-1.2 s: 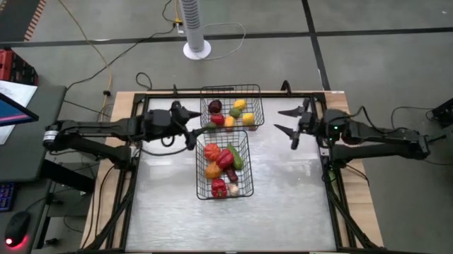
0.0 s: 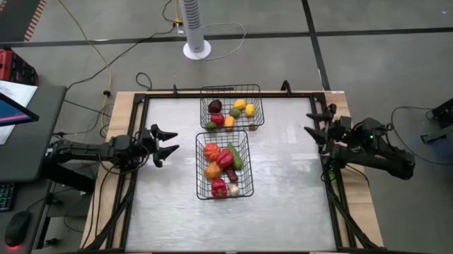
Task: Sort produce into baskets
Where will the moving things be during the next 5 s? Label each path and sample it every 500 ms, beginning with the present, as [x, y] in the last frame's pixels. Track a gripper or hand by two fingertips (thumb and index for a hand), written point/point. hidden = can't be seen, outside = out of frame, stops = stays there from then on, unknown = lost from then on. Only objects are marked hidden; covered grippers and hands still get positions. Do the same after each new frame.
robot's left gripper: [178, 135]/[179, 146] [173, 127]/[178, 138] stops
robot's right gripper: [304, 125]/[306, 112] [301, 136]/[301, 122] [300, 135]/[301, 122] [292, 142]/[292, 130] [283, 150]/[283, 139] stops

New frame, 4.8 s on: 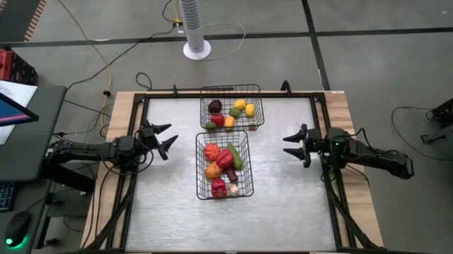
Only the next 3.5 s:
human hand: outside outside outside outside outside outside [0, 227]/[7, 220] [2, 223]/[18, 212]

